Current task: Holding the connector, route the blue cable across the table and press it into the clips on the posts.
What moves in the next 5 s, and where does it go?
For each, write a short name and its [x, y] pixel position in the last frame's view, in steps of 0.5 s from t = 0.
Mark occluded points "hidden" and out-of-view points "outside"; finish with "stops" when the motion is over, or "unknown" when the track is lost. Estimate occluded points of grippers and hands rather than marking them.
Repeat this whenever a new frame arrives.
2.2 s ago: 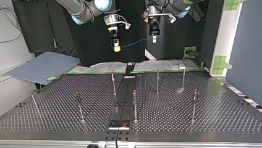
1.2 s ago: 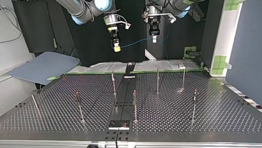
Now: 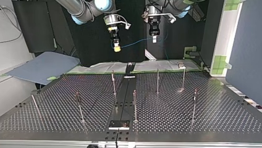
blue cable: [155, 42] [155, 42] [155, 42] [155, 42] [155, 42] [155, 42] [155, 42] [155, 43] [157, 46] [158, 49] [161, 52]
yellow connector: [117, 49] [117, 49] [117, 49] [117, 49] [117, 49] [117, 49] [117, 49] [118, 50] [121, 54] [124, 59] [127, 63]
robot's left gripper: [155, 42] [155, 42] [155, 42] [155, 42] [155, 41] [155, 41] [155, 42] [155, 43] [157, 45] [163, 50] [175, 57]
robot's right gripper: [118, 49] [118, 49] [118, 49] [118, 49] [118, 49] [118, 49] [118, 49] [118, 49] [117, 55] [122, 60] [128, 64]

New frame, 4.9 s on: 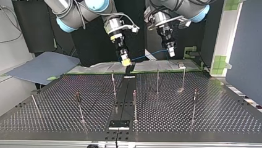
blue cable: [160, 52] [167, 55] [172, 61] [177, 68] [182, 75] [188, 81] [195, 87] [199, 91] [198, 92] [196, 94] [194, 95]
yellow connector: [126, 62] [132, 66] [139, 70] [144, 76] [149, 83] [154, 90] [159, 95] [161, 97] [159, 100] [154, 104] [153, 105]
robot's left gripper: [173, 56] [181, 59] [188, 68] [195, 75] [200, 82] [202, 86] [213, 92] [218, 99] [218, 107] [212, 107] [213, 106]
robot's right gripper: [127, 63] [132, 67] [140, 69] [145, 74] [150, 80] [153, 90] [160, 95] [161, 95] [160, 99] [155, 102] [153, 103]

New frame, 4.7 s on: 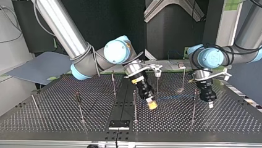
blue cable: [195, 95] [194, 94] [191, 91] [189, 90] [186, 90] [184, 91] [182, 91] [182, 92] [181, 92] [180, 91] [181, 84]
yellow connector: [153, 105] [153, 104] [153, 100] [150, 97] [145, 96] [141, 96] [138, 97] [138, 97] [137, 97] [137, 96] [137, 89]
robot's left gripper: [212, 108] [215, 104] [208, 93] [203, 84] [197, 85] [184, 86] [182, 94] [178, 101] [175, 100] [176, 98] [175, 89]
robot's right gripper: [153, 103] [153, 102] [153, 99] [152, 95] [146, 94] [140, 93] [138, 94] [138, 95] [137, 95] [137, 94] [136, 87]

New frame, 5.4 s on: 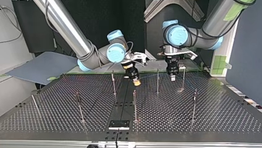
yellow connector: [137, 83] [137, 76] [135, 78] [134, 79] [131, 81] [128, 83] [128, 84] [127, 84] [126, 84] [124, 85] [123, 85]
robot's left gripper: [174, 80] [170, 69] [167, 69] [166, 74] [167, 81] [173, 85] [172, 82] [169, 76] [162, 69] [152, 68] [144, 71]
robot's right gripper: [137, 81] [137, 74] [137, 74] [135, 76] [132, 80] [129, 81] [128, 81] [128, 81] [128, 81] [125, 82] [124, 83]

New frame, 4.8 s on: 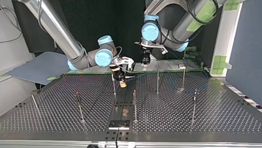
blue cable: [179, 79] [179, 79] [179, 79] [179, 79] [179, 79] [179, 79] [178, 79] [178, 79] [176, 79] [174, 80] [170, 81]
yellow connector: [123, 85] [123, 85] [123, 85] [123, 85] [123, 85] [123, 85] [123, 85] [122, 86] [119, 88] [116, 90] [113, 92]
robot's left gripper: [144, 68] [144, 74] [144, 77] [143, 78] [144, 78] [145, 78] [145, 78] [146, 77] [145, 80] [144, 82] [146, 86]
robot's right gripper: [124, 82] [124, 83] [124, 82] [124, 83] [124, 82] [124, 82] [124, 83] [123, 83] [122, 85] [118, 87] [112, 90]

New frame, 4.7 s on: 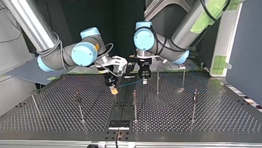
blue cable: [173, 80] [169, 81] [165, 82] [161, 84] [158, 88] [155, 92] [154, 92] [153, 89] [152, 85] [150, 84] [147, 83]
yellow connector: [115, 91] [112, 93] [109, 95] [106, 97] [102, 100] [96, 102] [94, 103] [94, 103] [93, 103] [91, 103] [89, 100]
robot's left gripper: [145, 83] [147, 88] [147, 94] [147, 96] [151, 104] [150, 109] [149, 109] [147, 100] [145, 90] [137, 87] [122, 83]
robot's right gripper: [116, 88] [109, 92] [108, 93] [109, 93] [106, 96] [98, 99] [96, 100] [96, 100] [97, 99] [94, 100] [93, 96]

